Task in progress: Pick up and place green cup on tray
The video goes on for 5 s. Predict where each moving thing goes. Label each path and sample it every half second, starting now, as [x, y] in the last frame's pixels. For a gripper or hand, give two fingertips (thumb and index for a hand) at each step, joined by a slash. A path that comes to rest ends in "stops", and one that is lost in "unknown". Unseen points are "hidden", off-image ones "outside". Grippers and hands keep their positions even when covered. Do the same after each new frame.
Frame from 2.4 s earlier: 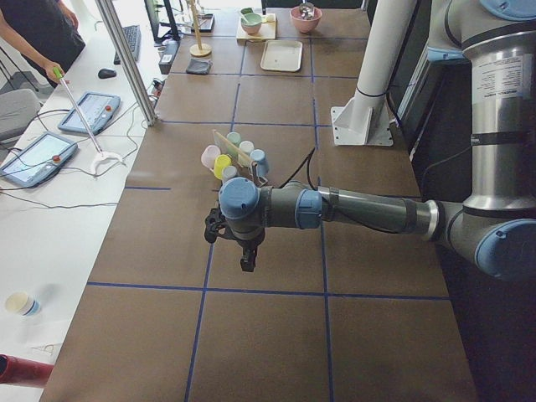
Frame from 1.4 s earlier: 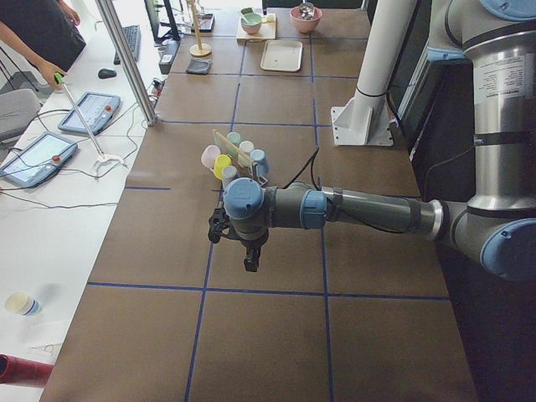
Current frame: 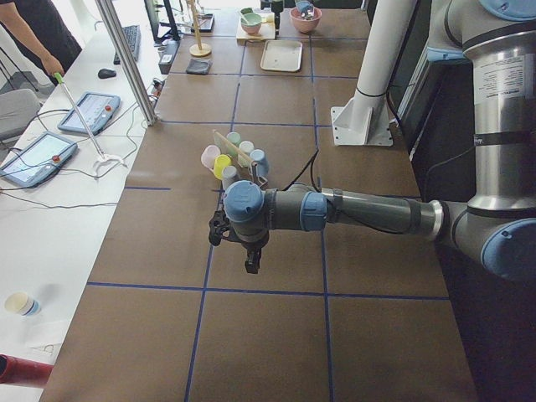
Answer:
cream rectangular tray: [281, 55] [281, 55] [281, 55] [281, 56] [280, 60] [277, 72] [274, 83] [272, 94] [272, 107] [272, 119] [272, 120]
hand on the left: [62, 73]/[56, 78] [65, 70]/[60, 76] [68, 68]/[64, 73] [70, 66]/[66, 72] outside outside outside outside outside outside outside
hand on the right: outside outside outside [102, 13]/[101, 17] [129, 8]/[131, 13] outside outside outside outside outside outside
robot's right gripper: [279, 36]/[279, 30] [280, 42]/[281, 36] [282, 44]/[283, 39] [283, 45]/[284, 41] [283, 44]/[283, 43] [276, 45]/[276, 44] [268, 59]/[268, 59] [272, 79]/[272, 79] [272, 93]/[272, 93] [273, 98]/[273, 98] [271, 97]/[272, 97]

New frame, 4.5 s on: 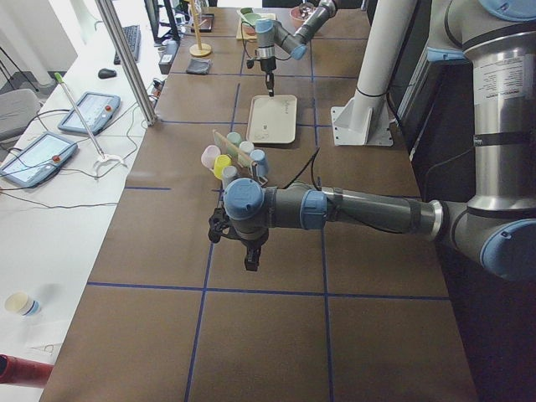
hand on the left: outside outside outside outside outside outside outside outside [12, 26]/[9, 31] [22, 30]/[21, 37] [26, 46]/[25, 53]
hand on the right: outside outside outside outside outside outside [94, 8]/[97, 13] [85, 32]/[84, 39] [76, 48]/[74, 57] [85, 21]/[89, 28] [80, 17]/[86, 23]
robot's left gripper: [256, 264]/[261, 234] [254, 262]/[260, 233] [244, 252]/[254, 224] [232, 191]/[250, 172] [217, 143]/[239, 135] [217, 127]/[238, 124] [231, 120]/[251, 125] [240, 118]/[258, 131] [236, 121]/[250, 134] [236, 130]/[251, 142] [235, 133]/[249, 144]
robot's right gripper: [273, 98]/[273, 98] [272, 98]/[272, 97] [266, 88]/[268, 84] [261, 75]/[265, 70] [261, 71]/[266, 67] [257, 61]/[262, 57] [258, 57]/[262, 52] stops

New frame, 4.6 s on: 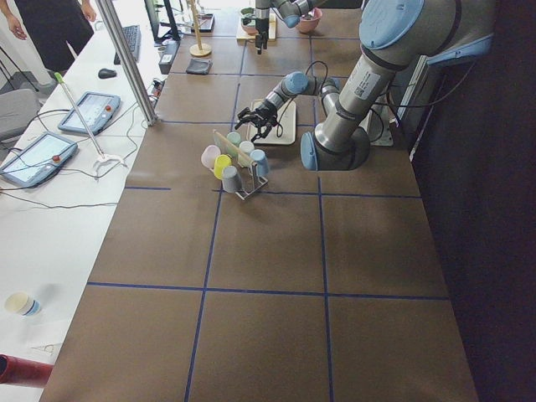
green cup: [233, 141] [233, 141] [233, 141] [233, 140] [232, 140] [232, 139] [232, 138] [232, 136] [234, 129] [240, 116] [247, 104]
hand on the left: [24, 31]/[23, 39] [27, 49]/[25, 57] [29, 68]/[27, 75] [24, 59]/[22, 67] [10, 23]/[9, 32] [16, 19]/[15, 27] [22, 20]/[20, 28] [26, 20]/[24, 28] [28, 21]/[25, 28] [32, 21]/[29, 28] [36, 22]/[34, 28]
hand on the right: [87, 16]/[92, 22] [79, 18]/[84, 23] [70, 19]/[77, 24] [66, 20]/[73, 24] outside outside outside outside [59, 5]/[62, 9] stops
robot's left gripper: [236, 130]/[251, 142] [234, 133]/[249, 145] [231, 131]/[245, 145] [229, 133]/[243, 146] [226, 135]/[240, 149] [225, 139]/[239, 153] [224, 140]/[237, 153] [224, 138]/[234, 149] [226, 129]/[236, 141] [230, 110]/[241, 123] [238, 99]/[249, 109]

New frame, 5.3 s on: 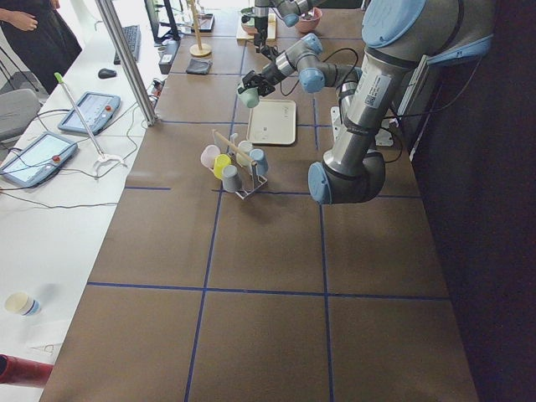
green cup: [250, 97] [255, 100] [261, 104] [265, 106] [266, 106] [267, 105] [268, 105] [268, 105] [267, 106] [267, 108] [268, 111]
hand on the left: [37, 21]/[34, 28] [40, 52]/[37, 59] [43, 82]/[39, 90] [49, 92]/[45, 100] [57, 81]/[54, 88] [76, 78]/[78, 81] [98, 77]/[104, 75] [107, 77]/[115, 72] stops
hand on the right: [54, 5]/[58, 9] outside outside outside [74, 56]/[81, 52] [89, 47]/[98, 42] [108, 36]/[119, 31] [117, 31]/[129, 26] [119, 29]/[131, 25] stops
robot's left gripper: [239, 93]/[249, 98] [239, 97]/[247, 92] [251, 107]/[257, 100] [260, 111]/[266, 104] stops
robot's right gripper: [259, 54]/[265, 49] [255, 48]/[261, 44] [254, 46]/[260, 42] [254, 46]/[260, 42] [254, 45]/[260, 42] [253, 41]/[258, 38] [252, 38]/[257, 34] stops

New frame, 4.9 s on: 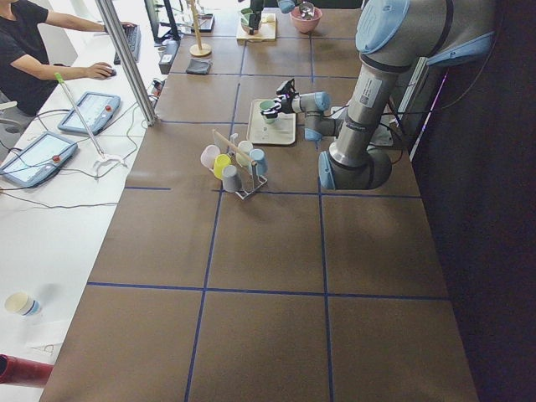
hand on the right: [121, 28]/[133, 24] [121, 28]/[133, 24] [121, 28]/[133, 24] [118, 33]/[130, 28] [113, 41]/[123, 37] [108, 49]/[116, 45] stops
robot's left gripper: [262, 113]/[270, 103] [261, 113]/[270, 102] [261, 103]/[271, 93] [257, 92]/[268, 82] [237, 83]/[249, 76] [220, 105]/[233, 97] [195, 140]/[210, 128] [199, 205]/[212, 184] [208, 259]/[221, 233] [236, 280]/[243, 250] [247, 276]/[252, 247]
robot's right gripper: [253, 36]/[257, 32] [253, 36]/[257, 32] [253, 37]/[257, 32] [253, 36]/[258, 32] [252, 33]/[257, 29] [252, 26]/[256, 21] [252, 23]/[255, 18] [254, 21]/[257, 16] [263, 15]/[264, 9] [267, 12]/[267, 5] [267, 11]/[267, 5]

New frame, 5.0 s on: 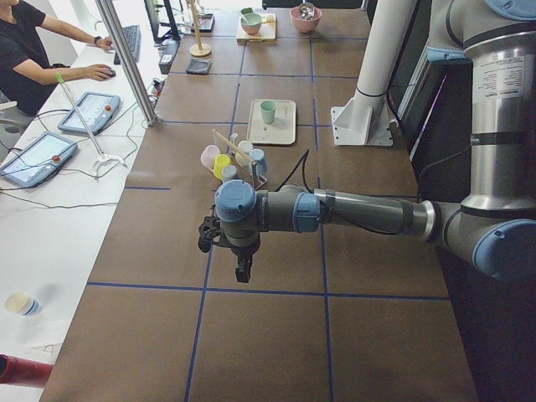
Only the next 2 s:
robot's left gripper: [247, 277]/[252, 247] [257, 287]/[264, 257] [261, 285]/[268, 256] [263, 291]/[270, 262] [262, 293]/[268, 263]

